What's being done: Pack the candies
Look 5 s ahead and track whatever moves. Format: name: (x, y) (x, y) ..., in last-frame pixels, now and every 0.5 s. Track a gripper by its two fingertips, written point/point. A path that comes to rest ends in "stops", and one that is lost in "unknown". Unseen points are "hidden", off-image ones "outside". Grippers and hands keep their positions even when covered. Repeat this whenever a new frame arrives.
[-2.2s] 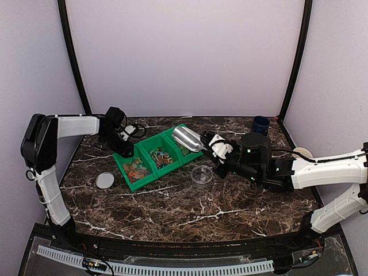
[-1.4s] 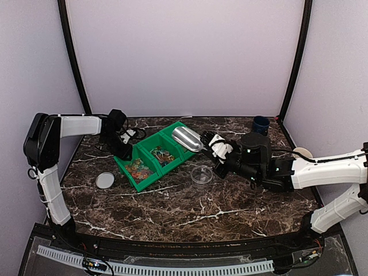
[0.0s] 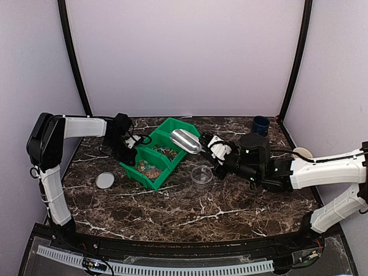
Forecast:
green three-compartment bin: (160, 154) (157, 153) (157, 148) (159, 141) (158, 145) (155, 153) (154, 158) (152, 158) (148, 154) stops
metal scoop: (189, 143) (181, 133) (181, 126) (181, 129) (178, 148) (173, 170) (162, 177) (154, 177) (148, 174) stops
colourful star candies: (148, 170) (149, 170) (152, 167) (155, 161) (152, 165) (148, 173) (145, 178) (144, 178) (139, 175) stops
robot's left gripper: (133, 165)/(135, 166) (133, 166)/(135, 167) (134, 170)/(136, 170) (144, 165)/(145, 165) (138, 166)/(139, 166) (132, 170)/(134, 170) (130, 173)/(132, 173) (129, 172)/(131, 173) (123, 170)/(125, 170) stops
robot's right gripper: (201, 153)/(203, 150) (195, 150)/(196, 147) (194, 135)/(196, 132) (193, 129)/(195, 127) (189, 150)/(190, 148) (185, 172)/(185, 170) (175, 176)/(175, 174) (165, 179)/(166, 177) (159, 177)/(159, 175) (160, 175)/(161, 173) (156, 178)/(157, 175)

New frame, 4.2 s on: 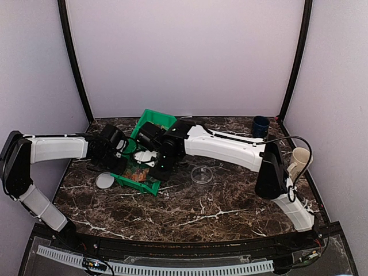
green three-compartment bin: (147, 152) (149, 153) (151, 153) (153, 154) (154, 154) (155, 152) (152, 148) stops
metal scoop: (145, 172) (145, 174) (145, 175) (146, 174) (148, 171) (154, 168) (166, 170) (184, 164) (203, 156) (213, 167) (216, 171)
colourful star candies: (137, 174) (138, 175) (139, 176) (141, 176) (144, 177) (146, 177) (144, 173) stops
robot's left gripper: (122, 169)/(124, 170) (123, 169)/(125, 169) (126, 173)/(128, 173) (129, 171)/(131, 172) (128, 171)/(130, 172) (129, 171)/(131, 171) (125, 169)/(127, 169) stops
robot's right gripper: (158, 177)/(159, 175) (160, 174)/(161, 171) (153, 179)/(154, 176) (159, 179)/(161, 177) (160, 178)/(162, 176) (167, 178)/(168, 176) (179, 180)/(180, 178) (192, 169)/(193, 167) (215, 167)/(216, 165) (225, 179)/(227, 177) (226, 182)/(228, 180)

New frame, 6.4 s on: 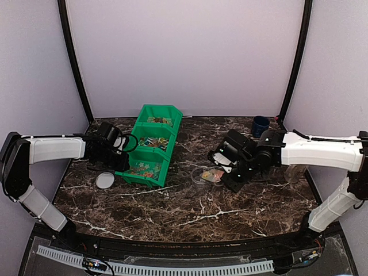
green three-compartment bin: (152, 145) (152, 145) (152, 145) (152, 145) (152, 145) (152, 145) (152, 145) (152, 145) (152, 145) (152, 145) (157, 138)
metal scoop: (216, 176) (214, 176) (212, 178) (209, 176) (208, 175) (208, 174) (208, 172) (209, 160) (215, 145) (185, 150) (170, 141)
clear plastic jar: (202, 176) (202, 176) (202, 177) (202, 177) (203, 176) (203, 176) (205, 174) (209, 160) (209, 155) stops
colourful star candies: (145, 170) (145, 170) (145, 170) (145, 170) (145, 170) (145, 170) (145, 170) (145, 170) (145, 170) (146, 170) (153, 163)
robot's left gripper: (127, 167)/(129, 167) (127, 167)/(129, 167) (127, 167)/(129, 167) (127, 167)/(129, 167) (127, 167)/(129, 167) (127, 167)/(129, 167) (127, 167)/(129, 167) (127, 167)/(129, 167) (127, 167)/(129, 167) (128, 167)/(129, 167) (138, 165)/(140, 164)
robot's right gripper: (226, 184)/(228, 182) (226, 182)/(228, 180) (224, 182)/(226, 180) (222, 180)/(223, 178) (220, 175)/(221, 173) (220, 174)/(221, 172) (222, 171)/(223, 169) (221, 158)/(222, 156) (217, 146)/(218, 144) (195, 147)/(196, 144) (188, 142)/(189, 140)

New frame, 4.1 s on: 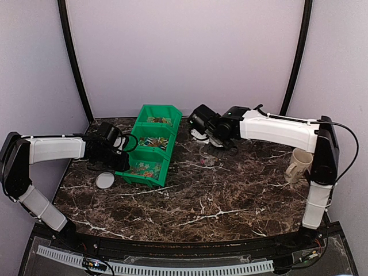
green three-compartment bin: (152, 145) (152, 145) (157, 139) (157, 143) (155, 147) (155, 151) (157, 155) (157, 159) (156, 161) (157, 159) (160, 156)
metal scoop: (216, 143) (180, 151) (170, 137) (170, 117) (169, 152) (165, 172) (156, 179) (148, 184) (145, 185) (144, 182) (148, 179)
colourful star candies: (145, 170) (146, 170) (153, 163) (152, 160) (146, 167) (142, 172) (140, 177) hidden hidden (141, 179) (144, 178)
robot's left gripper: (127, 167)/(129, 167) (128, 167)/(129, 167) (140, 165)/(142, 164) (144, 167)/(145, 166) (133, 170)/(135, 170) (132, 172)/(134, 172) (132, 173)/(134, 173) (131, 176)/(133, 177) (130, 178)/(132, 178) (130, 176)/(132, 177) (134, 173)/(136, 173)
robot's right gripper: (216, 144)/(217, 142) (192, 150)/(193, 147) (189, 137)/(190, 134) (186, 126)/(188, 124) (183, 149)/(183, 147) (183, 173)/(183, 170) (174, 174)/(175, 171) (163, 181)/(164, 179) (159, 188)/(159, 185) (155, 187)/(156, 185) (160, 184)/(162, 182)

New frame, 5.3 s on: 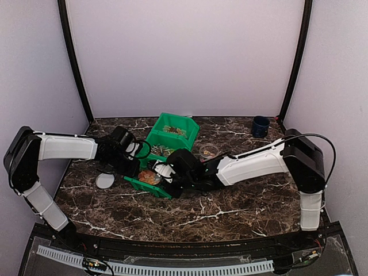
metal scoop: (152, 178) (157, 172) (163, 171) (172, 170) (183, 163) (203, 149) (217, 149) (219, 154) stops
colourful star candies: (148, 177) (154, 171) (160, 170) (169, 169) (182, 163) (203, 149) (216, 150) (218, 154) (218, 155) (216, 155) (213, 156)
robot's right gripper: (163, 183)/(164, 181) (169, 178)/(170, 176) (173, 178)/(174, 176) (183, 182)/(185, 180) (192, 174)/(194, 172) (215, 154)/(217, 152) (230, 161)/(232, 159) (229, 161)/(231, 160) (229, 160)/(230, 158) stops

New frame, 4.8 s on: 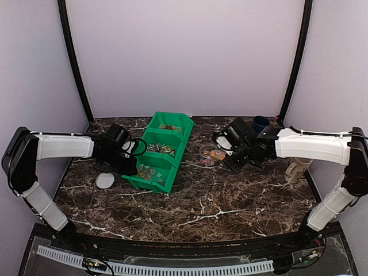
green three-compartment bin: (160, 152) (160, 152) (160, 152) (160, 153) (160, 155) (160, 160) (161, 162) stops
metal scoop: (220, 155) (218, 154) (218, 154) (221, 151) (222, 148) (219, 144) stops
robot's left gripper: (135, 172)/(137, 172) (135, 172)/(137, 172) (135, 172)/(137, 172) (135, 172)/(137, 172) (136, 175)/(138, 175) (135, 179)/(137, 179) (135, 177)/(140, 178) (133, 170)/(140, 171) (137, 148)/(144, 150) (139, 153)/(147, 155) (141, 155)/(147, 157)
robot's right gripper: (230, 159)/(232, 157) (230, 157)/(232, 155) (229, 155)/(231, 154) (229, 153)/(231, 151) (233, 154)/(234, 152) (228, 151)/(230, 149) stops

